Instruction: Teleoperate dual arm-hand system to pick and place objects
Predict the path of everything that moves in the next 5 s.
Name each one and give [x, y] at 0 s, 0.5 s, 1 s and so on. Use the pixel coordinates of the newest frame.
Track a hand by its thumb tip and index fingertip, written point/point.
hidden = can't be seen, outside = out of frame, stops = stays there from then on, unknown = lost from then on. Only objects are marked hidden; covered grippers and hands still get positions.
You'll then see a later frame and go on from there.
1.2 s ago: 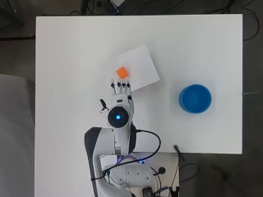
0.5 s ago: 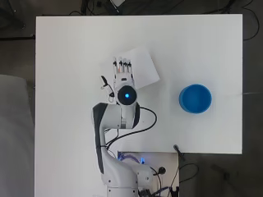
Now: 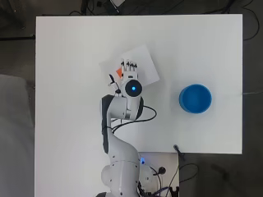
orange cube: [122, 73] [122, 73] [122, 73] hidden [122, 83] [122, 84] [123, 79] [138, 70] [166, 75] [178, 86] [189, 97]
white sheet of paper: [130, 71] [130, 71] [130, 71] [130, 71] [130, 71] [130, 74] [130, 77] stops
white five-fingered robot hand: [110, 75]/[122, 59] [109, 69]/[122, 55] [108, 70]/[119, 58] [110, 73]/[118, 60] [107, 81]/[122, 64] [112, 86]/[124, 74] [116, 78]/[122, 69] [131, 68]/[138, 59] [159, 72]/[167, 64] [170, 82]/[179, 76] [182, 92]/[192, 88]

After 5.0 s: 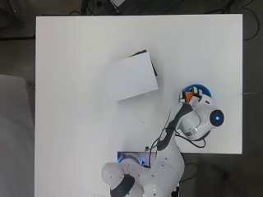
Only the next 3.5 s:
orange cube: [189, 97] [190, 101] [190, 95] [192, 91] [195, 96] hidden hidden [195, 102]
white five-fingered robot hand: [182, 92]/[192, 88] [183, 97]/[193, 94] [183, 90]/[193, 87] [185, 86]/[195, 82] [187, 90]/[204, 85] [179, 84]/[202, 77] [156, 82]/[178, 67] [138, 86]/[160, 65]

